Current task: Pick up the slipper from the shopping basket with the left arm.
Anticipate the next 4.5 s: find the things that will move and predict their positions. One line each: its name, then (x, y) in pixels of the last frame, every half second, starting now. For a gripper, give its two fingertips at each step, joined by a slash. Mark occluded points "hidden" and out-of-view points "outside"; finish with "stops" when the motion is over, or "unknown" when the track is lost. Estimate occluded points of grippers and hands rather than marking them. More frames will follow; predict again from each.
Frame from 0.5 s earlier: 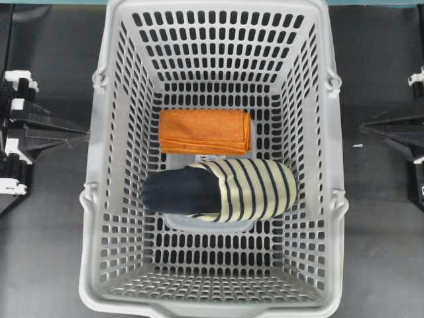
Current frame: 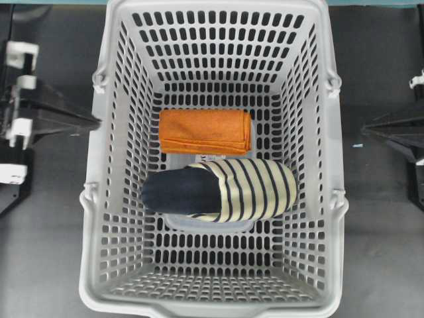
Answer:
striped slipper with navy insole: (219, 190) (219, 190) (219, 190) (219, 190) (217, 192) (217, 190) (218, 182) stops
robot's left gripper: (106, 117)/(105, 122) (211, 152)/(211, 157) (242, 148)/(239, 202) (247, 164)/(247, 215) (242, 176)/(241, 202) (249, 177)/(249, 184) (253, 161)/(252, 169) (256, 163)/(255, 171) stops
robot's right gripper: (380, 138)/(379, 128) (386, 141)/(385, 131) (391, 141)/(390, 131) (391, 141)/(390, 132) (389, 143)/(388, 133) (388, 144)/(387, 135) (388, 144)/(387, 134) (389, 142)/(388, 133) stops

